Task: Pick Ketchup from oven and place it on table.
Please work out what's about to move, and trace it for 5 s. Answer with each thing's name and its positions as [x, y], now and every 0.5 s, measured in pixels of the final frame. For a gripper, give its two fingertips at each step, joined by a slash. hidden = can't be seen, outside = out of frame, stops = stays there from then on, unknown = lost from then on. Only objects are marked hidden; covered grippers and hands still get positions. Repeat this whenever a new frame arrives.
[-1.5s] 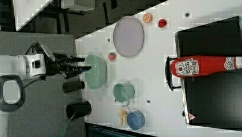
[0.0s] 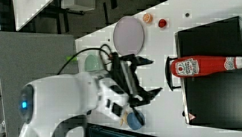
red ketchup bottle: [206, 66] [208, 63] [210, 61] [212, 59] [210, 57] [191, 49] [163, 54] [134, 58] [124, 63] [152, 66] [154, 65]
black two-finger gripper: [153, 62]/[163, 89] [166, 60]/[175, 84] [179, 58]/[187, 80] [191, 56]/[198, 76] [189, 56]/[195, 76] [169, 51]/[176, 73] [146, 57]/[154, 75] [124, 63]/[133, 78] [117, 68]/[126, 80] [142, 71]/[151, 83] [136, 68]/[145, 79]

